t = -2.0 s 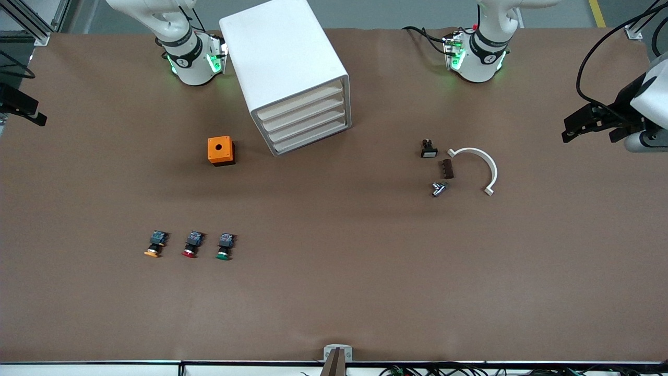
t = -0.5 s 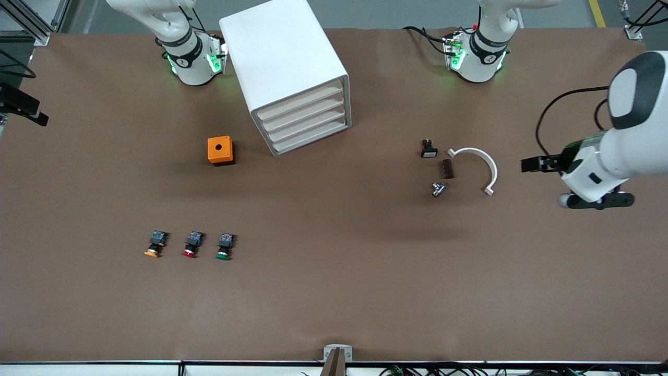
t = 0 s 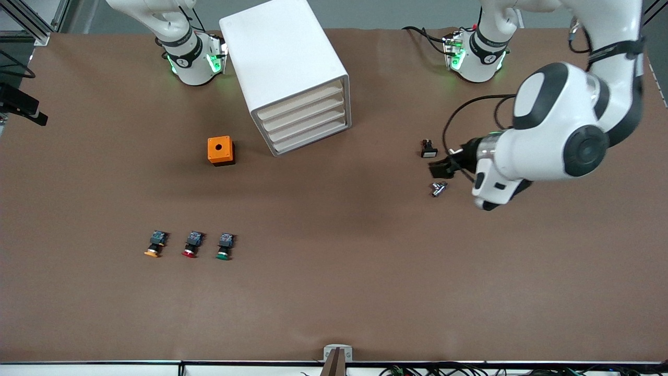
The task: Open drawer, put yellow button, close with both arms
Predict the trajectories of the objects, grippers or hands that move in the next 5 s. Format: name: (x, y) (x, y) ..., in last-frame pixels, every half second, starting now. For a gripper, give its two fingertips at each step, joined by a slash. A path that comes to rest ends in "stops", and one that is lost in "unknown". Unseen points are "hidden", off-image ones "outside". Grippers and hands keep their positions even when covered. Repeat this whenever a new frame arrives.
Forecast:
white cabinet drawer: (283, 60) (283, 60) (283, 60) (283, 60) (283, 60) (283, 60) (283, 60) (283, 61) (285, 65) (295, 87) (301, 100)
robot's left gripper: (433, 166)/(462, 149) (381, 176)/(396, 145) (361, 156)/(367, 126) (347, 140)/(347, 116) (332, 125)/(332, 107) (323, 108)/(323, 94) (318, 95)/(317, 87) (317, 90)/(316, 88) (317, 97)/(317, 94) (327, 118)/(327, 115) (337, 137)/(337, 134)
robot's right gripper: (1, 122)/(45, 122) (0, 121)/(44, 122) outside/(43, 122) outside/(43, 122) outside/(42, 122) (12, 137)/(55, 138) (46, 183)/(84, 184) (101, 227)/(130, 232) (130, 242)/(156, 248) (144, 240)/(168, 245) (152, 240)/(163, 242)

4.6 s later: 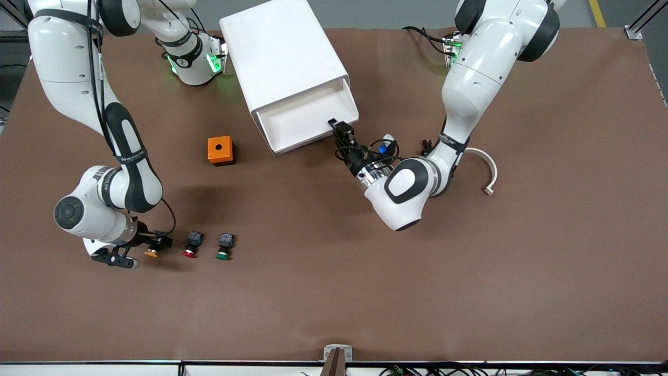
yellow push button: (157, 244) (159, 235) (172, 218) (233, 171) (293, 136) (322, 123) (331, 119) (332, 118) (331, 119) (331, 119) hidden
white cabinet drawer: (297, 93) (302, 103) (306, 111) (306, 111) (306, 111) (306, 111) (306, 111) (306, 111) (306, 111) (305, 109) (302, 102)
robot's left gripper: (330, 122)/(330, 119) (339, 140)/(339, 136) (338, 157)/(343, 136) (340, 173)/(357, 146) (347, 190)/(369, 167) (355, 209)/(381, 190) (356, 209)/(383, 191) (354, 207)/(381, 190) (342, 196)/(371, 181) (320, 173)/(349, 162) (307, 157)/(335, 146)
robot's right gripper: (145, 239)/(168, 244) (153, 239)/(164, 241) (168, 211)/(179, 216) (236, 162)/(246, 172) (297, 128)/(305, 138) (326, 115)/(333, 125) (333, 111)/(339, 122) (319, 111)/(337, 135) (250, 144)/(279, 162) (145, 176)/(179, 184) (54, 178)/(93, 179)

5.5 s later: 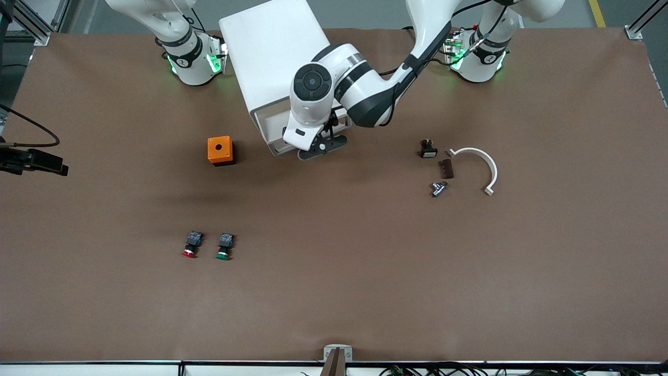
robot's left gripper: (295, 139)/(323, 129) (288, 127)/(315, 115) (285, 121)/(310, 107) (285, 120)/(310, 107) (296, 144)/(321, 129) (365, 175)/(396, 160) (481, 168)/(517, 160) (528, 166)/(564, 161) (540, 154)/(574, 151) (553, 152)/(590, 149) (567, 163)/(610, 159)
robot's right gripper: (23, 170)/(65, 171) (18, 171)/(62, 171) (2, 145)/(47, 145) (6, 118)/(51, 116) (15, 116)/(59, 115) stops

